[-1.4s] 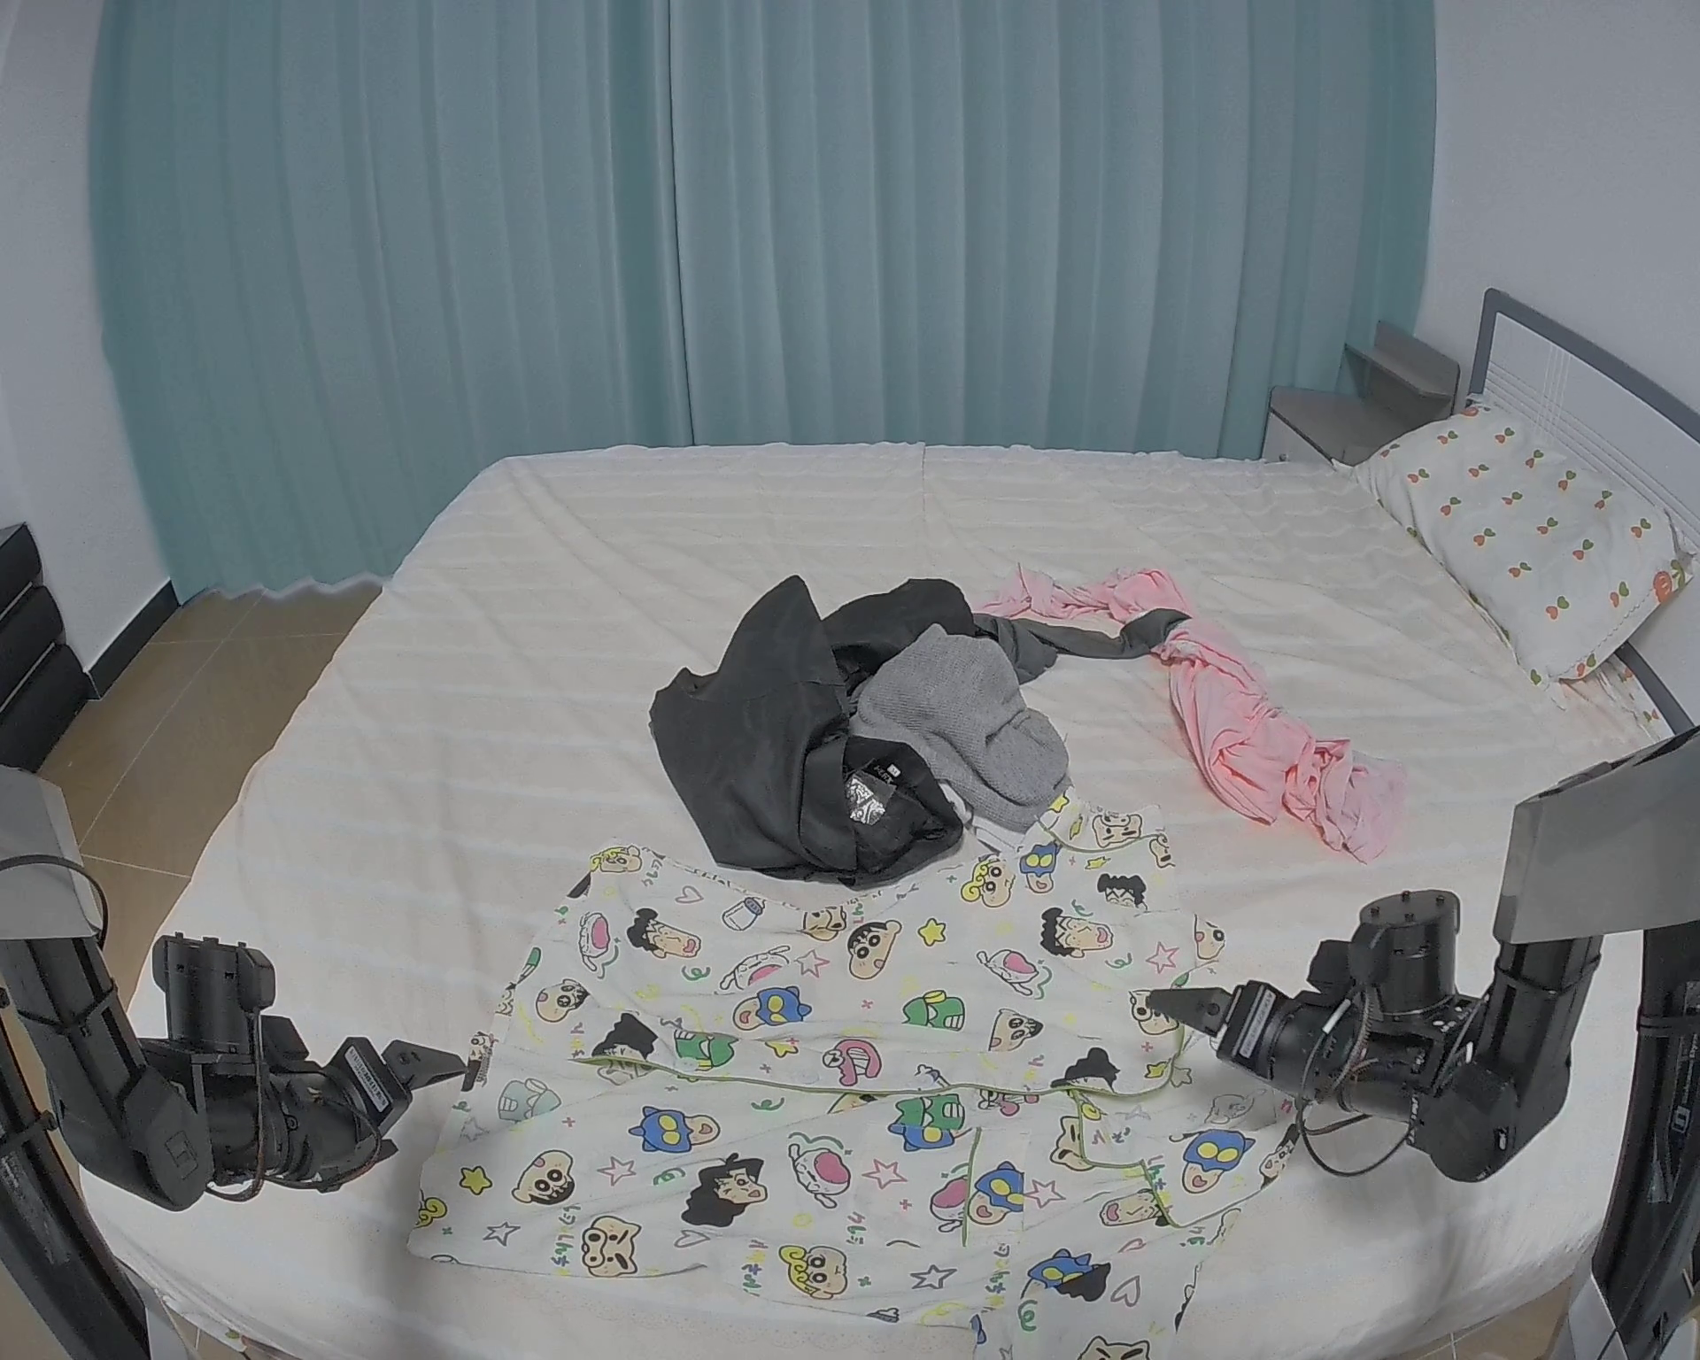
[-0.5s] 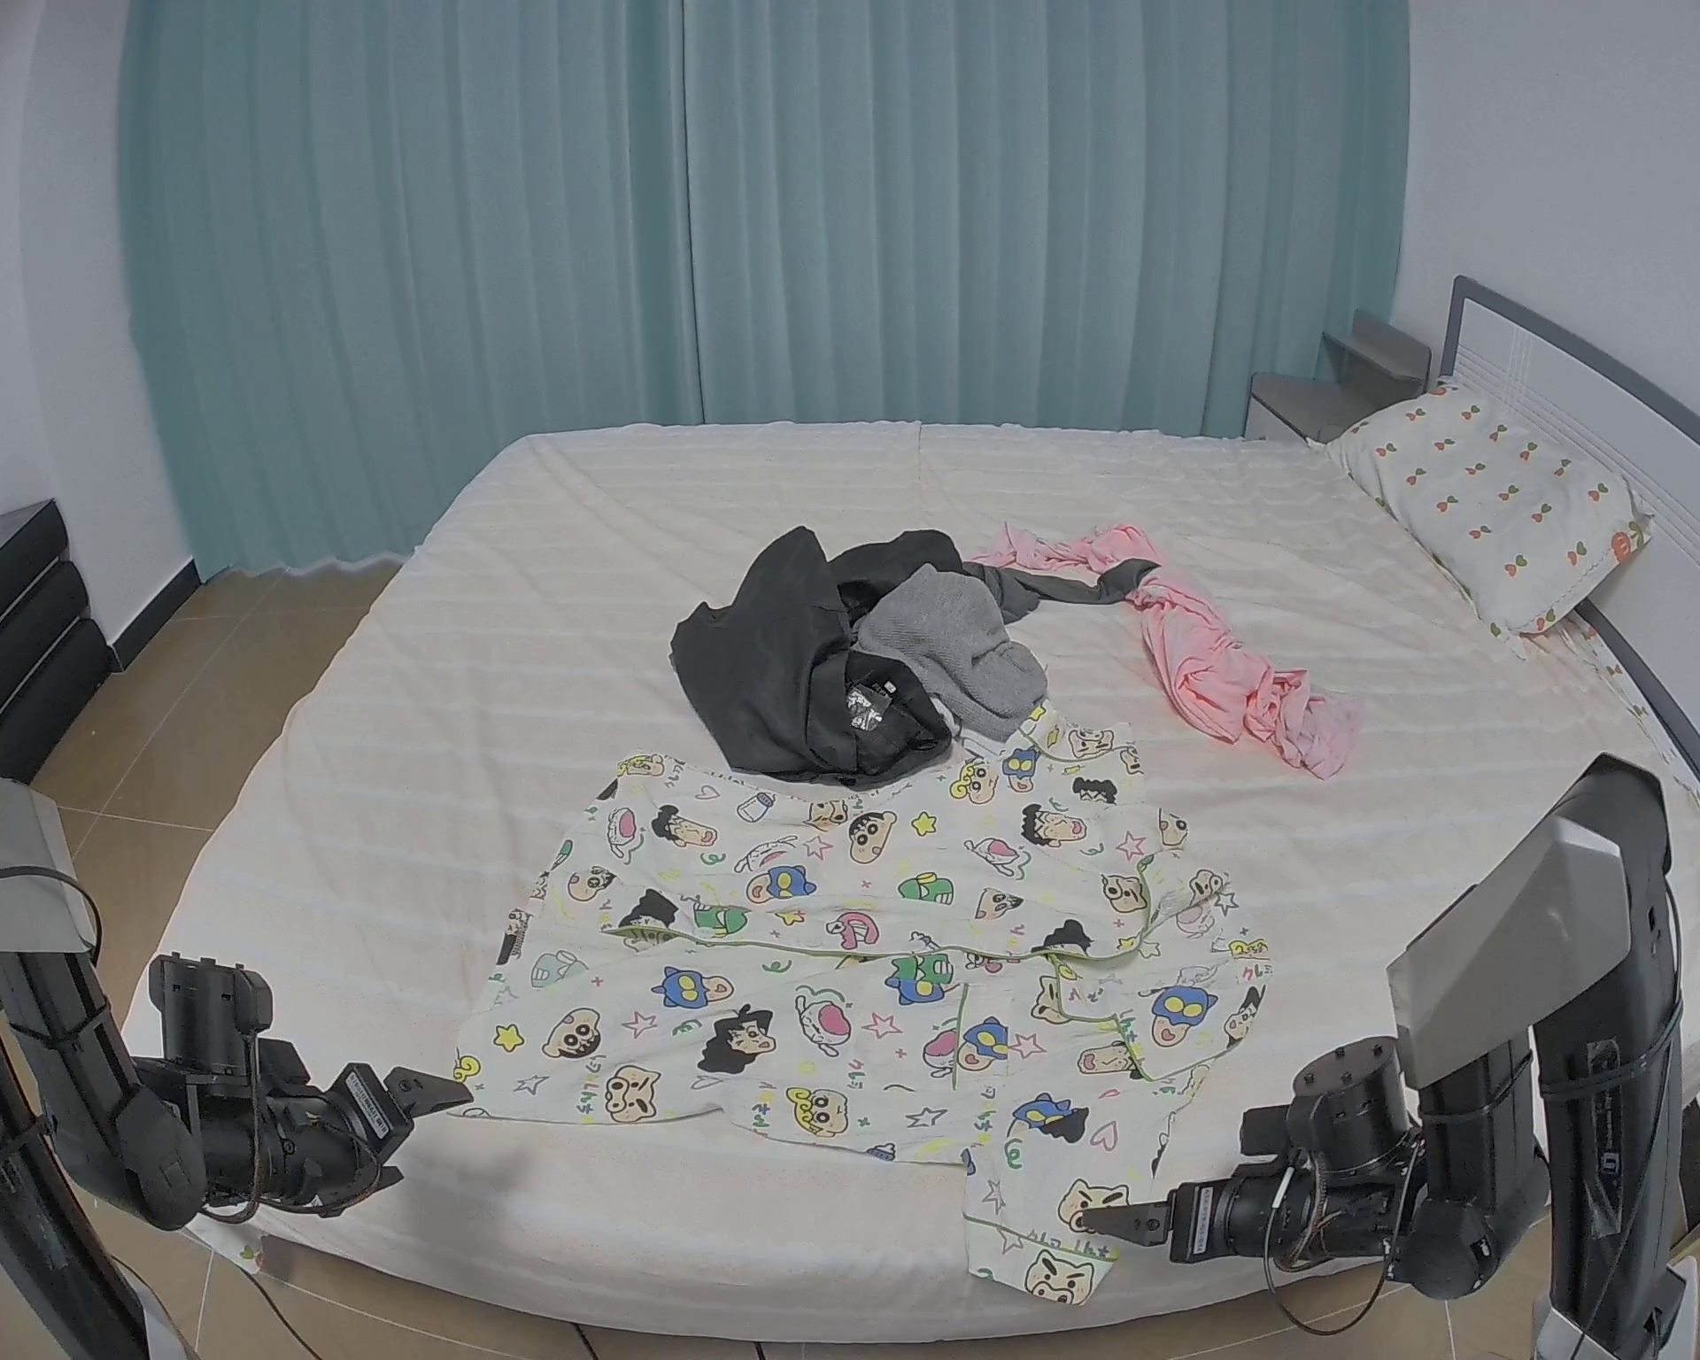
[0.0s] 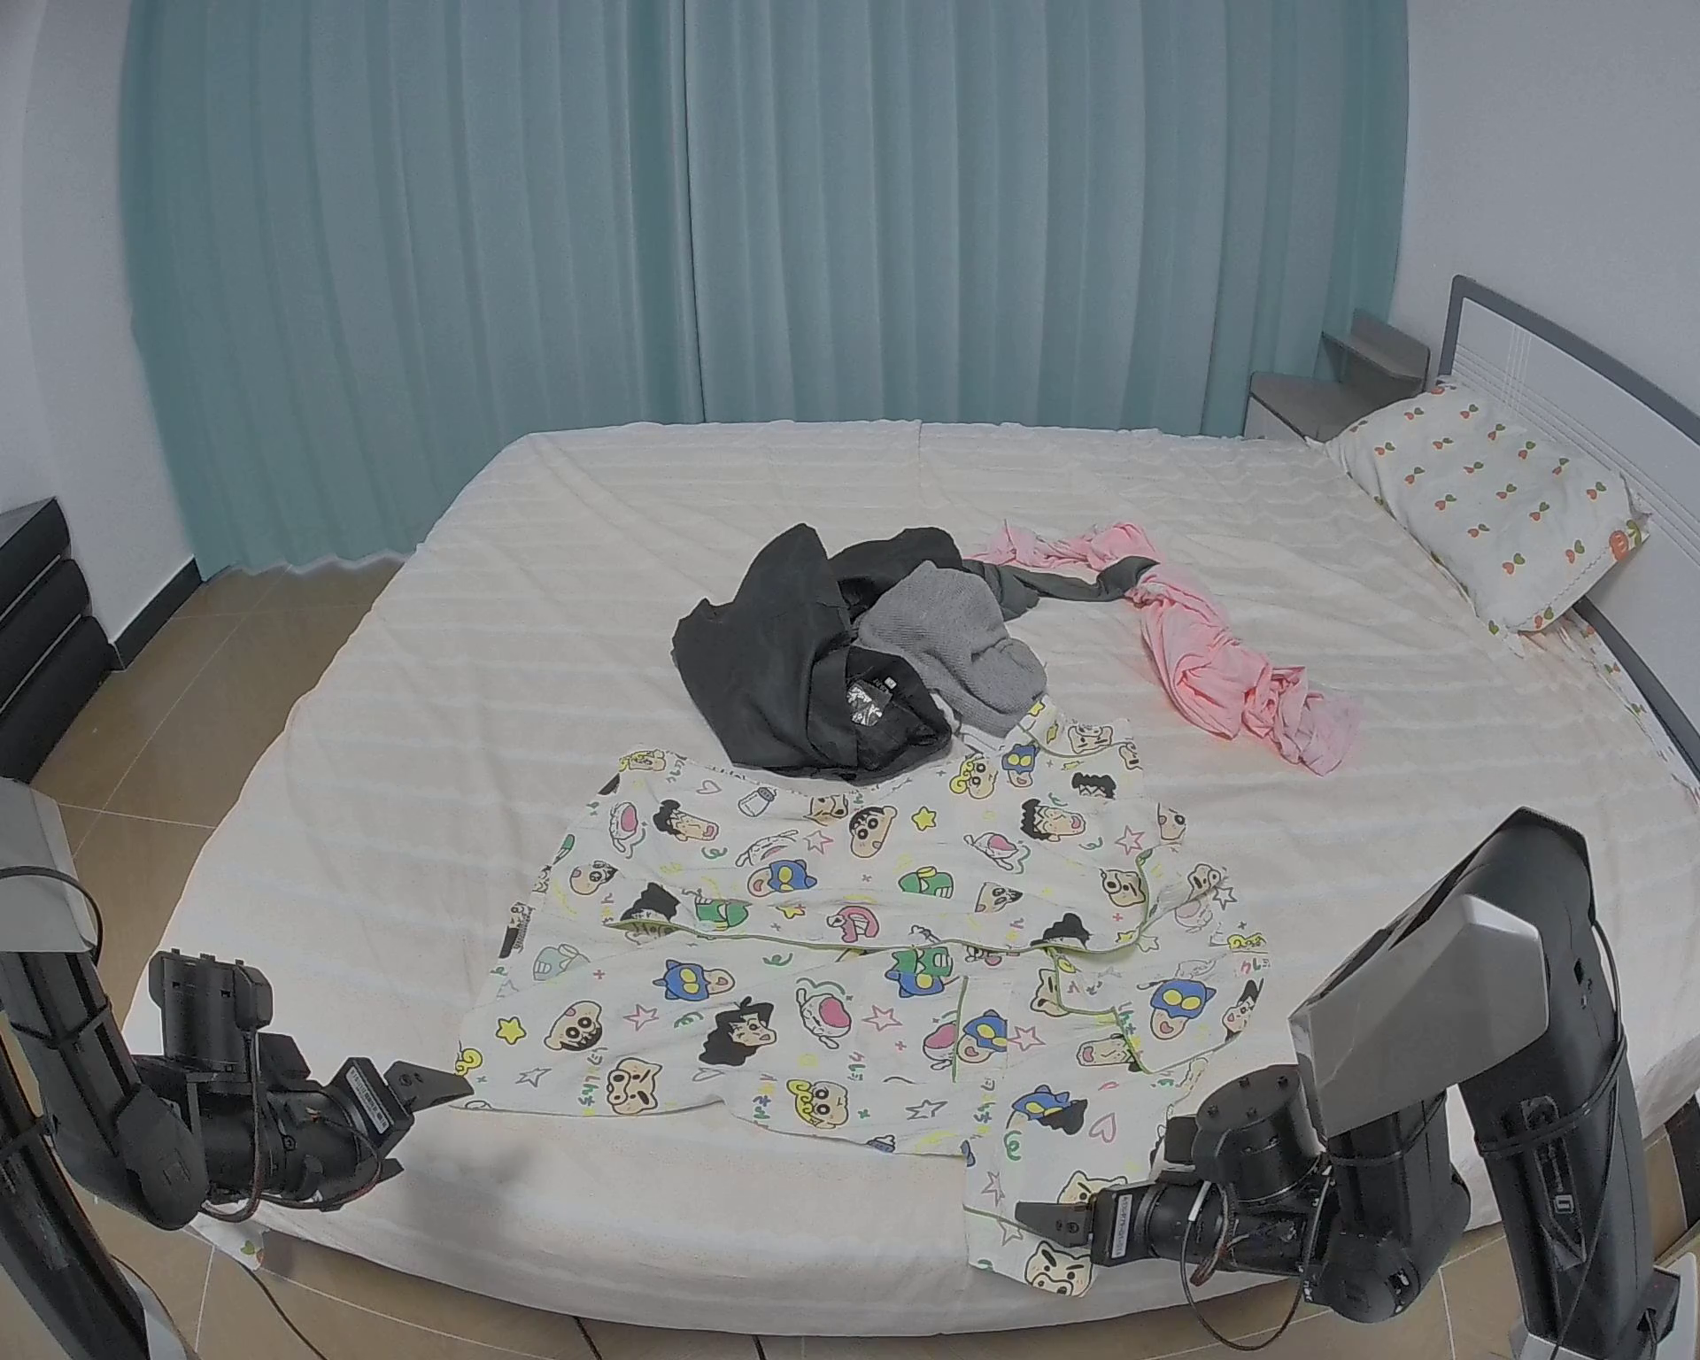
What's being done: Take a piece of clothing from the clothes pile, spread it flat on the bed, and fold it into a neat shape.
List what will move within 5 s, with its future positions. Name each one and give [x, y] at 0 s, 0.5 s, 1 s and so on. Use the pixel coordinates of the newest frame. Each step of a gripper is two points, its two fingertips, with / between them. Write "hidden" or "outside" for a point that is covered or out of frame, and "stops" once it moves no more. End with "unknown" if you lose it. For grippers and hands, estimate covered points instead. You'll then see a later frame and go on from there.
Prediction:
robot's left gripper: [397, 1159]/[464, 1085] [393, 1154]/[466, 1084] [407, 1156]/[493, 1096] [409, 1147]/[496, 1088] [411, 1149]/[496, 1087] [412, 1149]/[496, 1087] [414, 1127]/[502, 1067] [443, 1105]/[537, 1057] [490, 1090]/[531, 1073] [492, 1109]/[497, 1107] [486, 1137]/[491, 1136]
robot's right gripper: [1022, 1199]/[1125, 1185] [1086, 1182]/[1091, 1181] [1154, 1212]/[1159, 1212] [1124, 1238]/[1152, 1231] [1036, 1249]/[1140, 1217] [1004, 1227]/[1100, 1201] [1078, 1198]/[1083, 1197] [1090, 1192]/[1095, 1192] [1092, 1194]/[1096, 1194] [1095, 1213]/[1100, 1213] [1123, 1223]/[1127, 1222]

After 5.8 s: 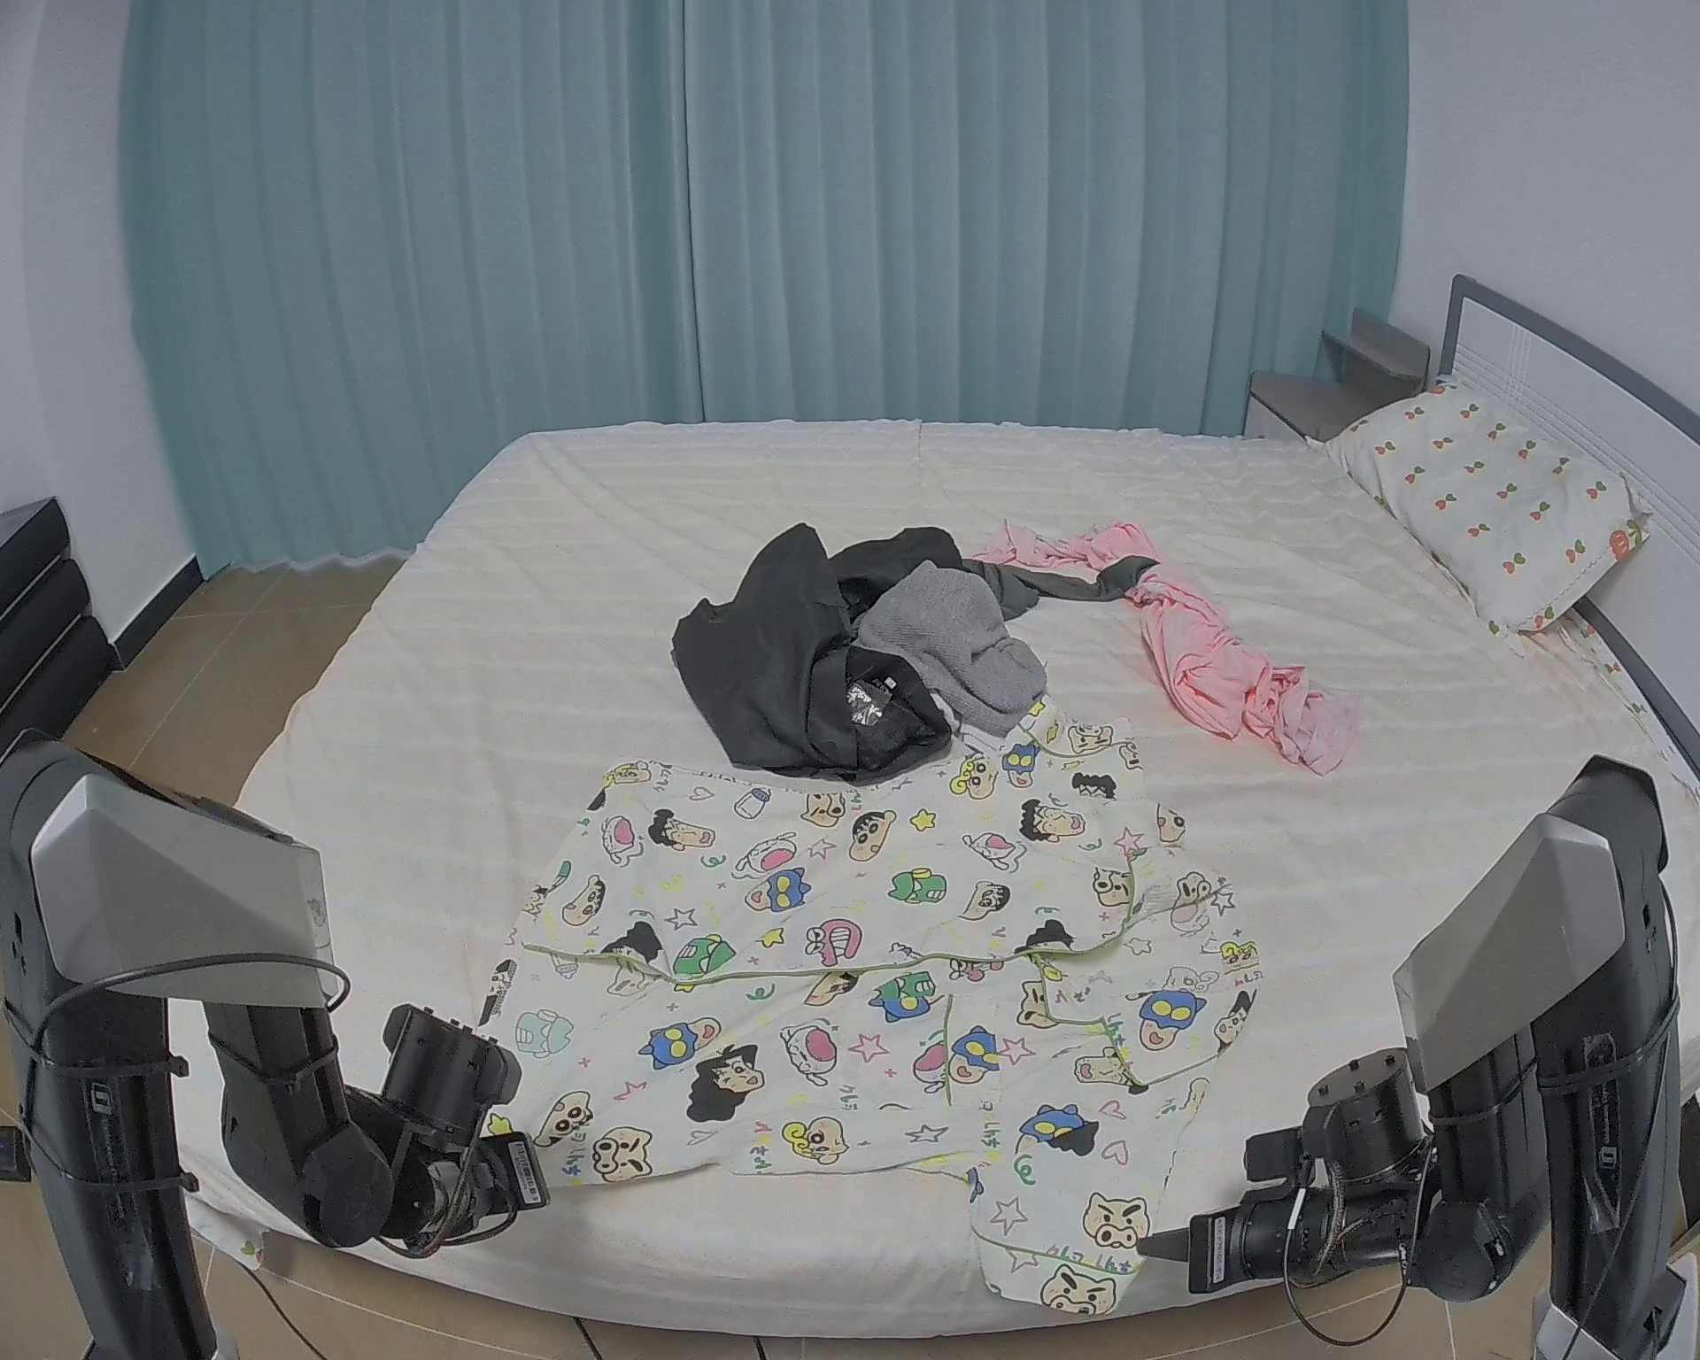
robot's left gripper: [483, 1177]/[505, 1174] [422, 1104]/[529, 1064] [468, 1043]/[562, 979] [516, 1070]/[621, 1024] [590, 1105]/[703, 1055] [654, 1156]/[778, 1112] [606, 1183]/[732, 1148] [570, 1141]/[681, 1080] [527, 1074]/[606, 981] [527, 1107]/[610, 1021] [557, 1094]/[634, 1018]

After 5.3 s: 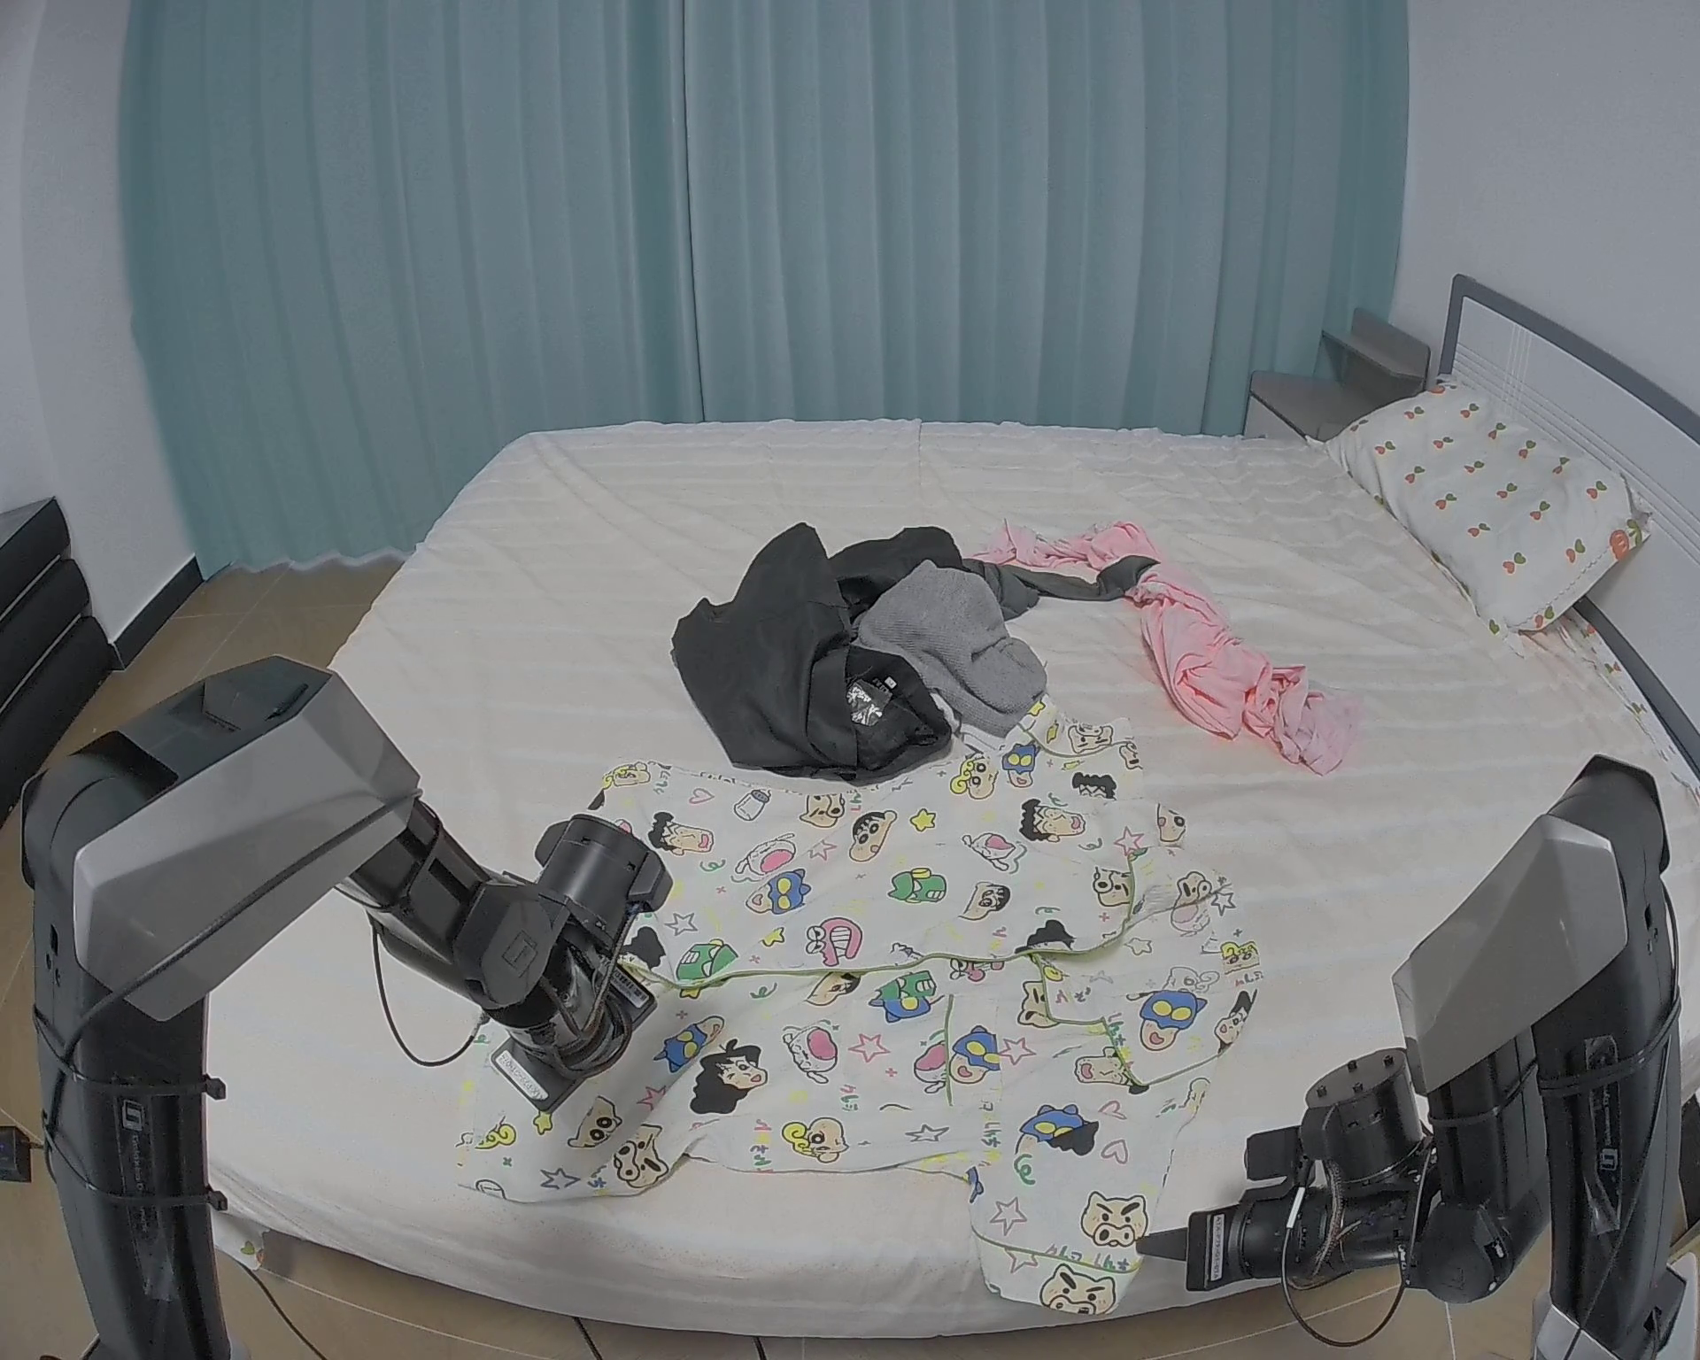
robot's left gripper: [594, 1061]/[599, 1057] [576, 1019]/[580, 1015] [560, 965]/[565, 961] [556, 1001]/[598, 964] [516, 1067]/[604, 991] [509, 1058]/[602, 995] [553, 1047]/[559, 1045] [598, 1067]/[604, 1066] [706, 1149]/[712, 1149] [708, 1183]/[726, 1183] [669, 1179]/[802, 1166]

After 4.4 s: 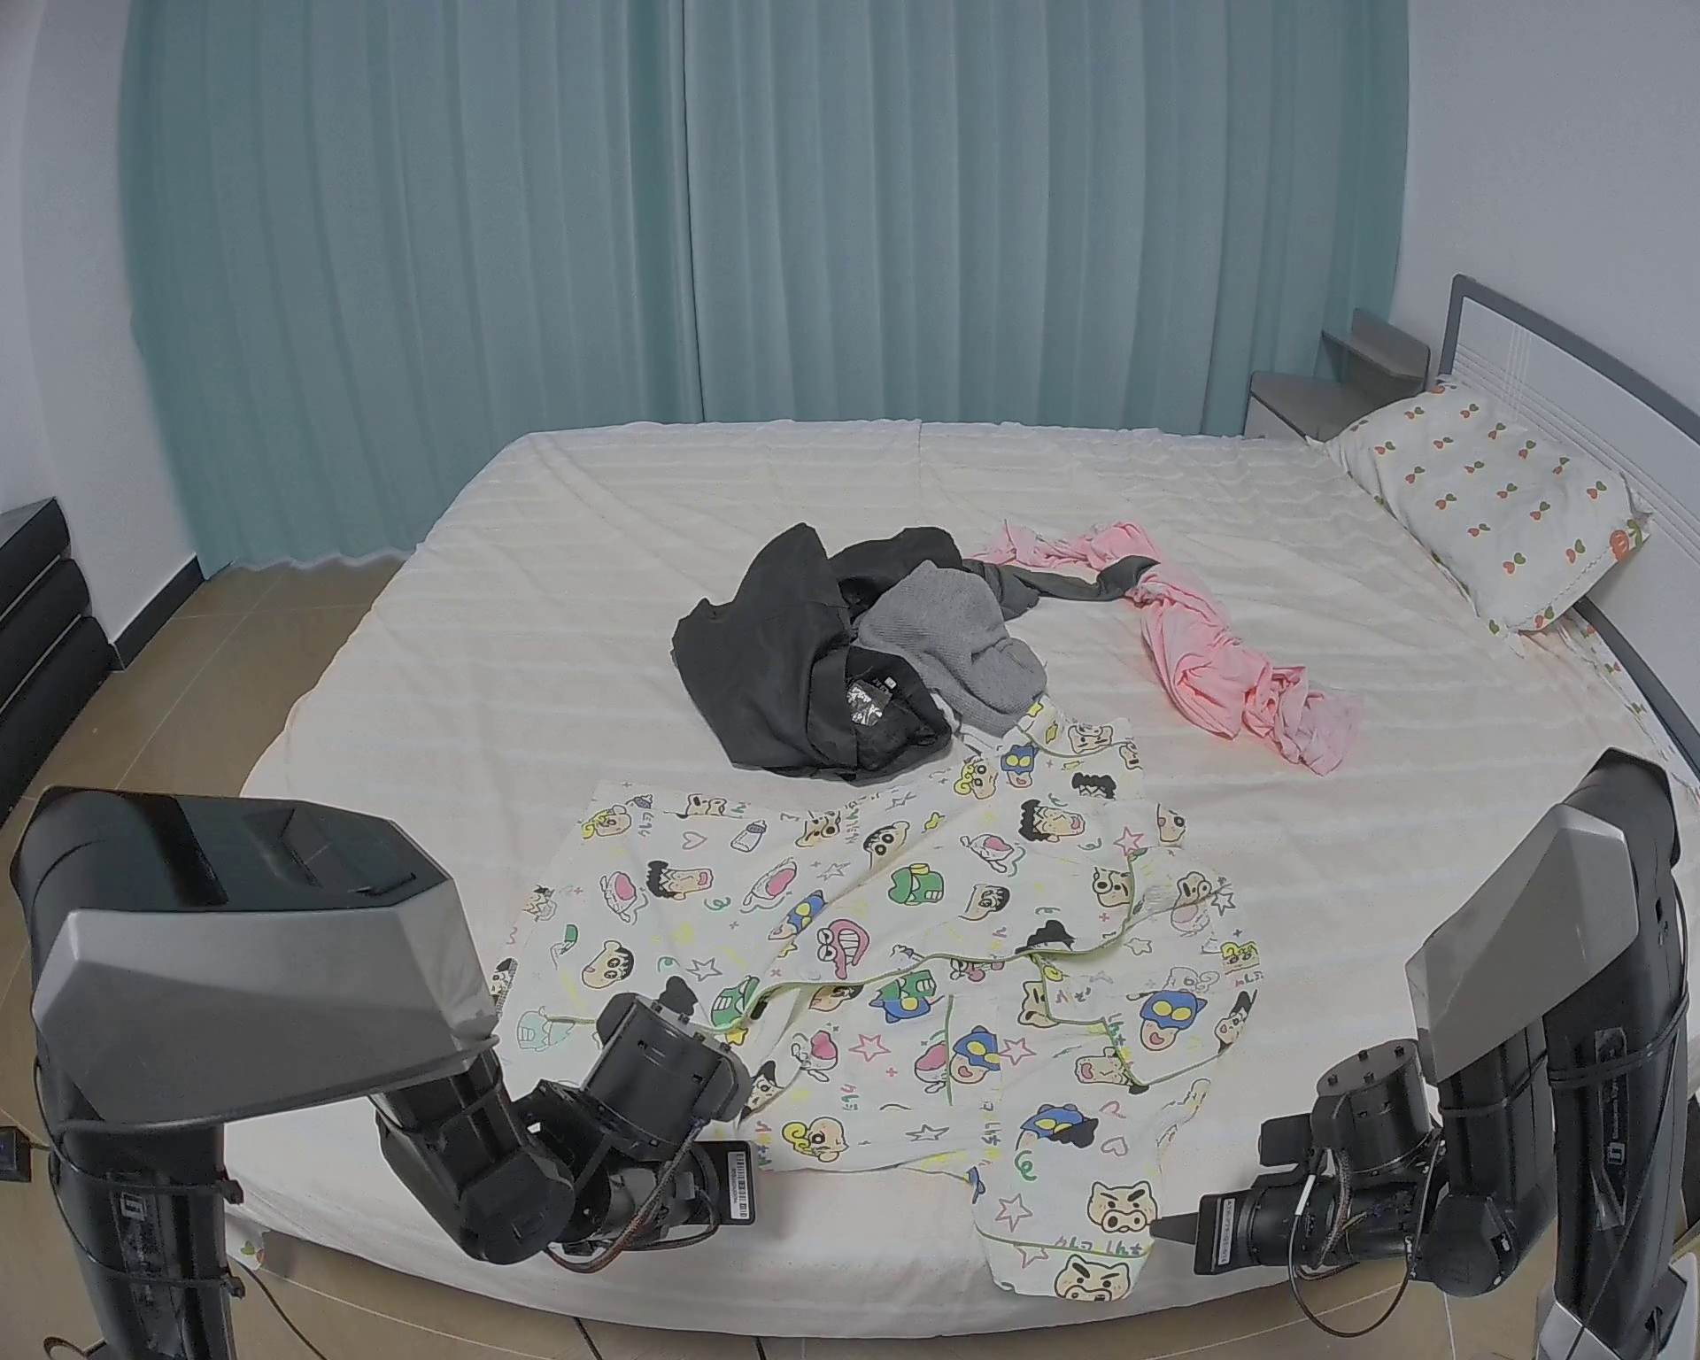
robot's left gripper: [712, 1178]/[718, 1178] [663, 1190]/[797, 1183] [626, 1126]/[751, 1094] [612, 1060]/[719, 1044] [641, 1053]/[737, 1074] [665, 1060]/[748, 1079] [691, 1071]/[695, 1072] [668, 1016]/[672, 1017] [642, 946]/[647, 948] [623, 914]/[648, 924] [587, 959]/[692, 964]

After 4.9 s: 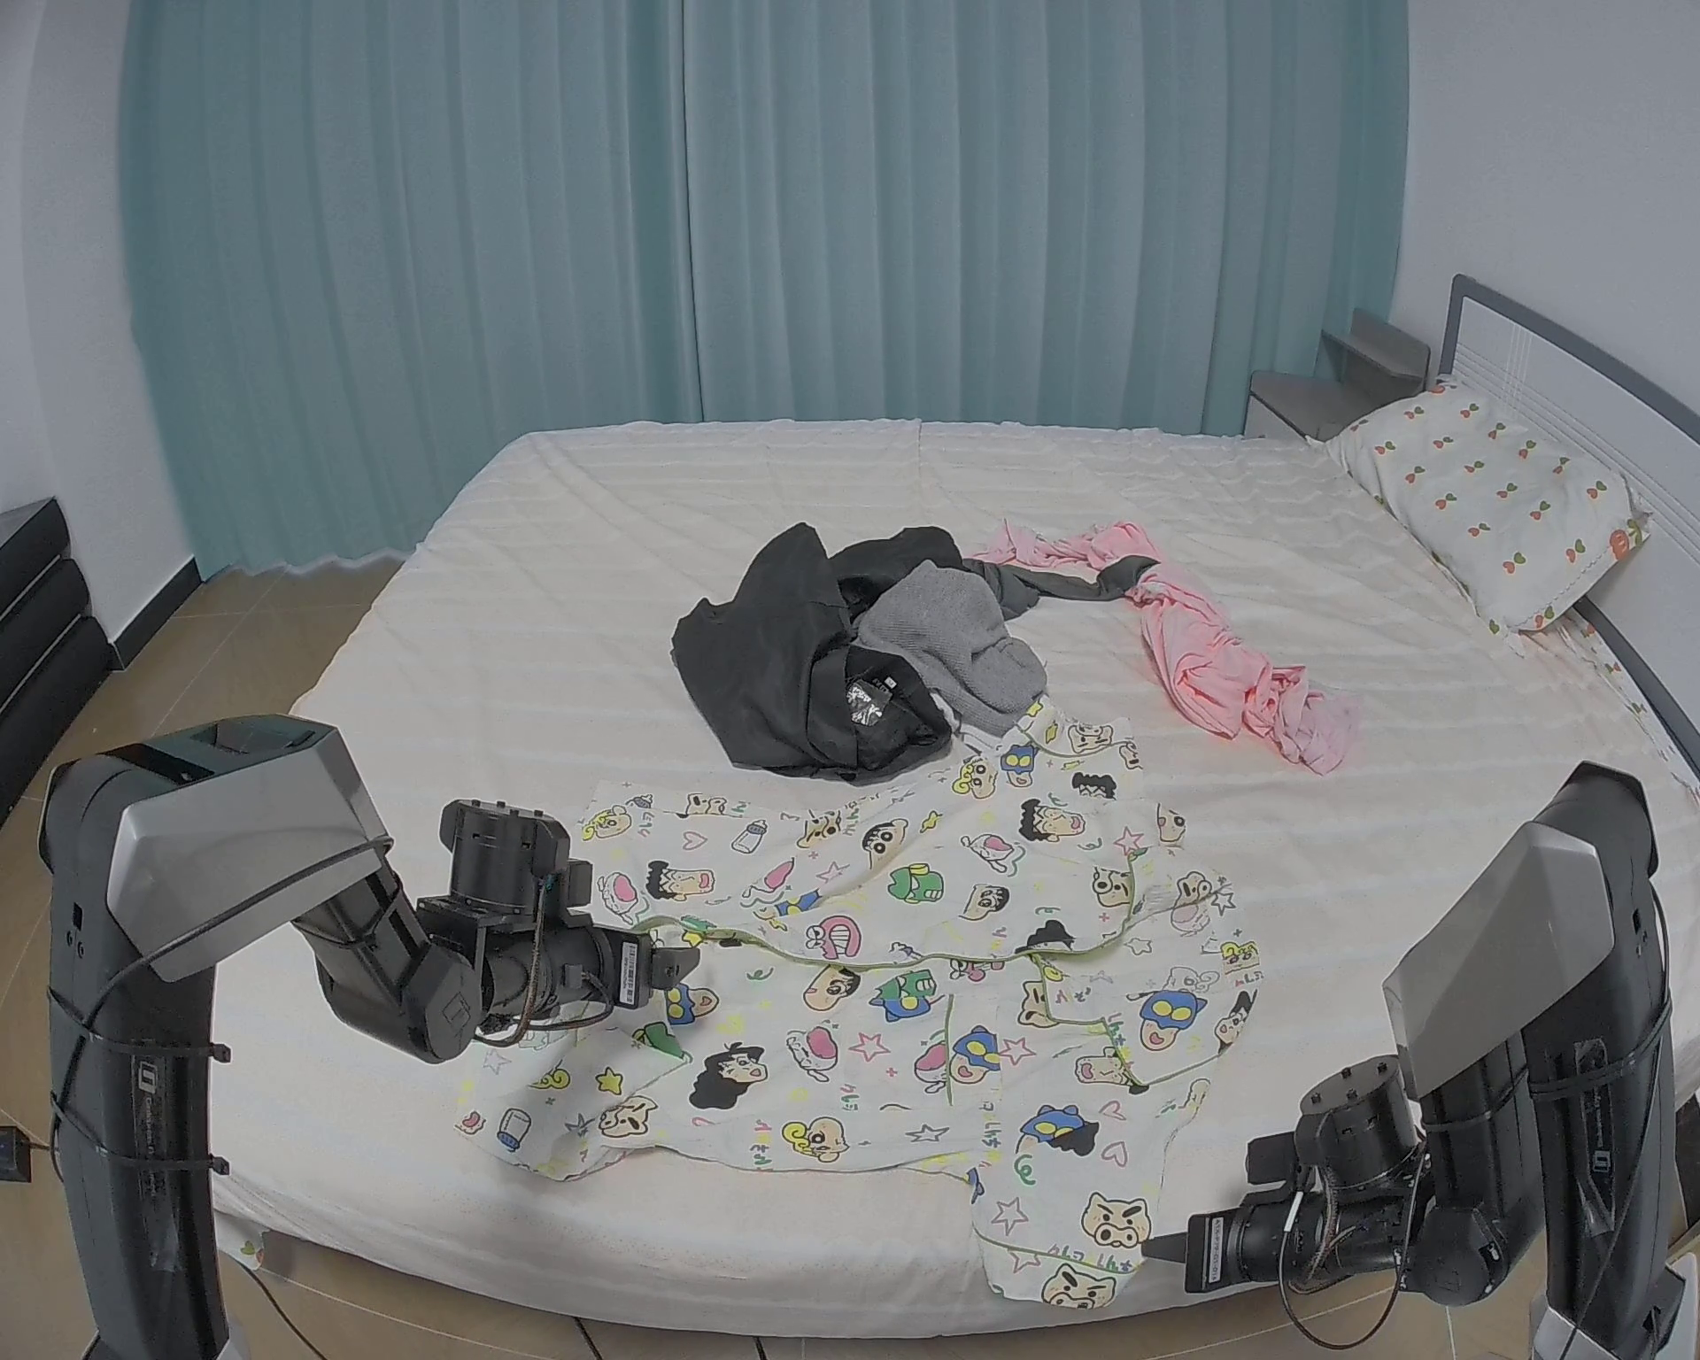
cartoon print pajama shirt: [869, 983] [869, 983] [869, 983] [868, 983] [867, 981] [866, 980] [866, 980] [866, 980] [868, 967] [876, 919] [879, 908]
robot's left gripper: [583, 943]/[690, 958] [566, 981]/[661, 983] [580, 1009]/[671, 1016] [596, 1003]/[601, 1003] [545, 954]/[549, 955] [515, 897]/[535, 903] [475, 848]/[575, 888] [473, 967]/[573, 950] [500, 1119]/[585, 1049] [467, 1078]/[546, 995] [506, 1079]/[596, 1015]
robot's right gripper: [1149, 1245]/[1153, 1245] [1148, 1248]/[1153, 1247] [1148, 1249]/[1152, 1248] [1148, 1249]/[1152, 1248] [1148, 1249]/[1152, 1248] [1148, 1249]/[1152, 1248] [1148, 1250]/[1152, 1249] [1149, 1249]/[1153, 1248] [1149, 1247]/[1153, 1246] [1148, 1241]/[1152, 1241] [1136, 1211]/[1140, 1211]

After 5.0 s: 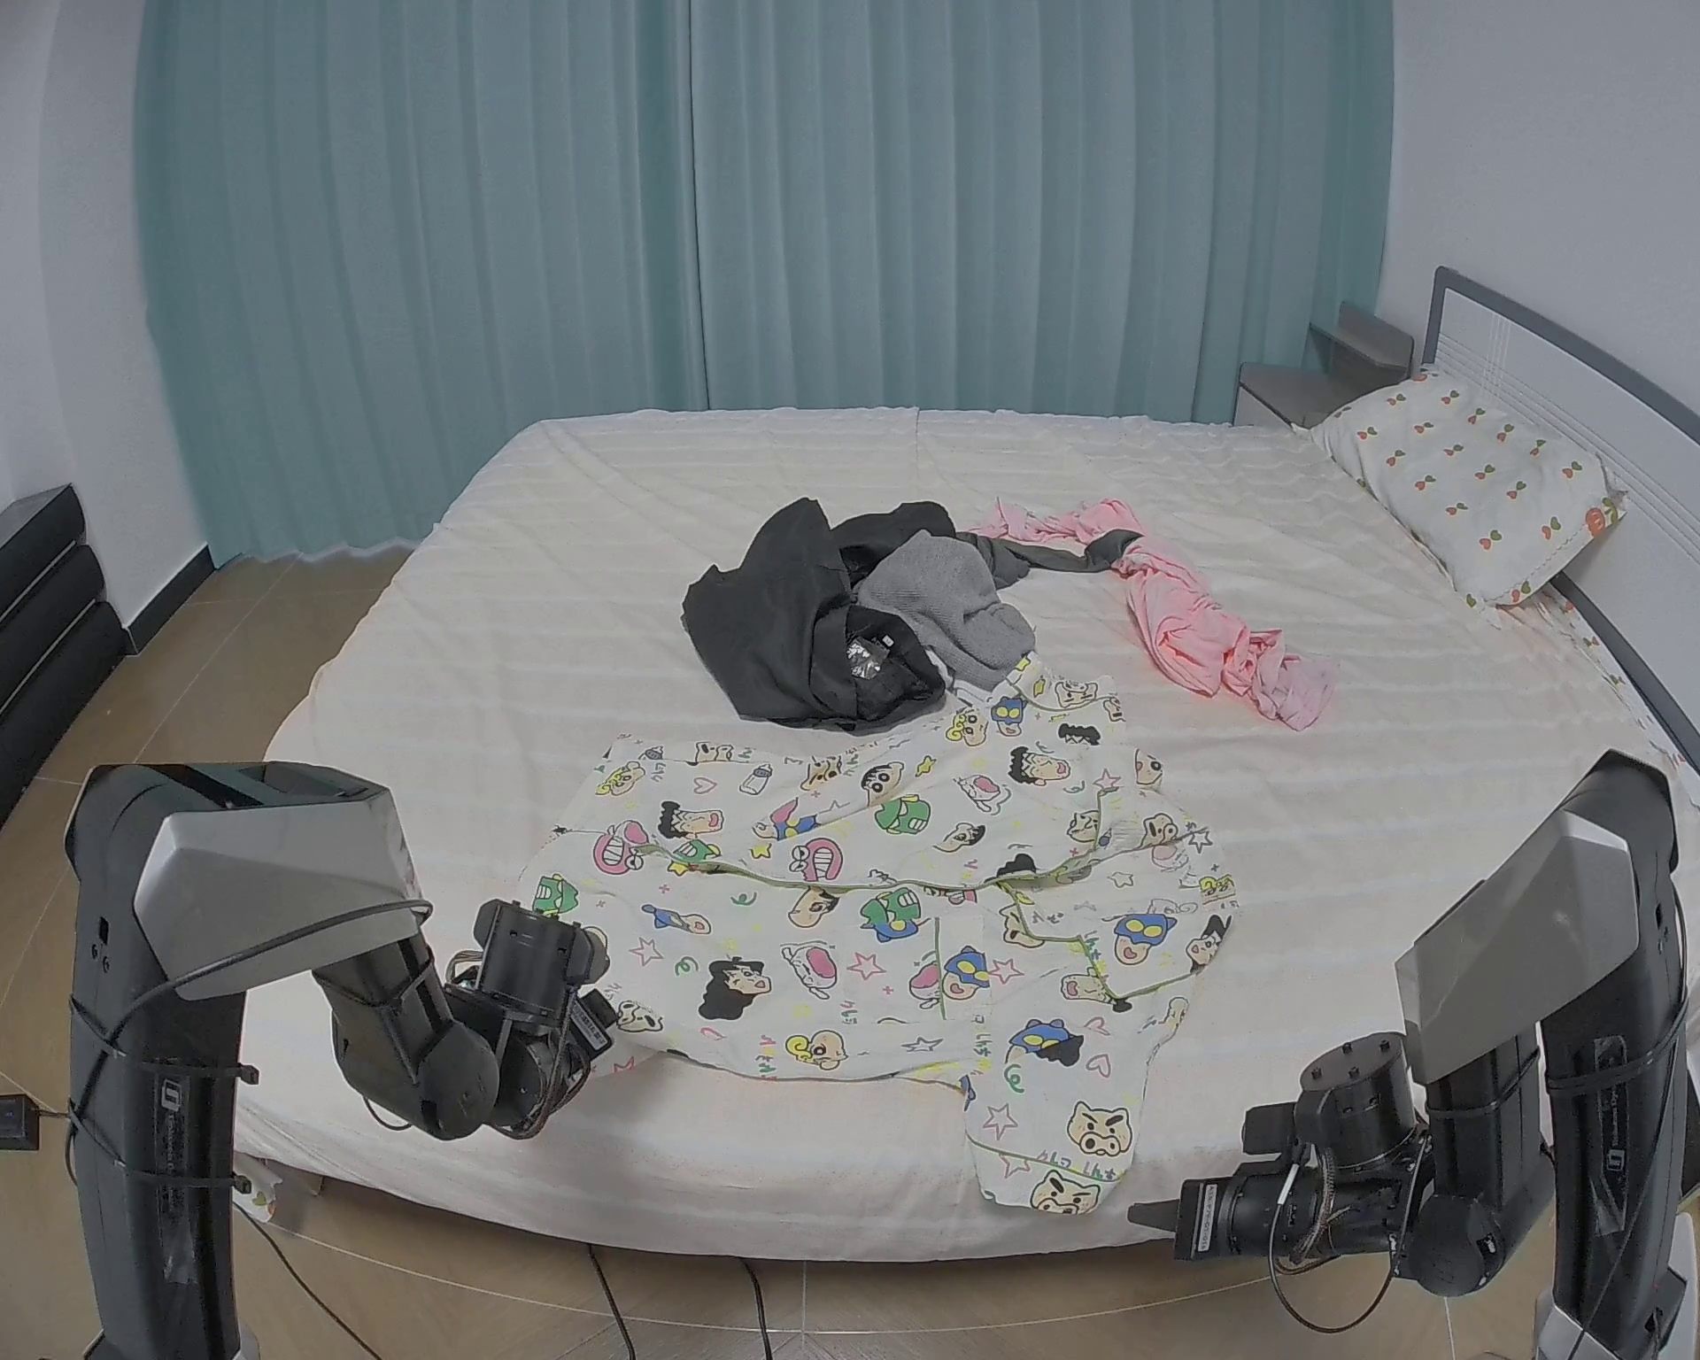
robot's left gripper: [506, 1083]/[598, 1020] [509, 1070]/[600, 1006] [529, 1036]/[533, 1033] [504, 1019]/[507, 1016] [491, 1006]/[494, 1002] [496, 1010]/[499, 1007] [511, 1026]/[514, 1023] [521, 1041]/[525, 1039] [519, 1074]/[523, 1072] [515, 1104]/[519, 1101] [528, 1033]/[532, 1030]
robot's right gripper: [1136, 1211]/[1140, 1211] [1136, 1209]/[1141, 1209] [1135, 1189]/[1140, 1189] [1066, 1136]/[1156, 1148] [1013, 1123]/[1109, 1128] [1041, 1086]/[1063, 1086] [1080, 1079]/[1083, 1079] [1087, 1101]/[1091, 1101] [1107, 1127]/[1110, 1127] [1115, 1160]/[1118, 1159] [1109, 1106]/[1112, 1106]

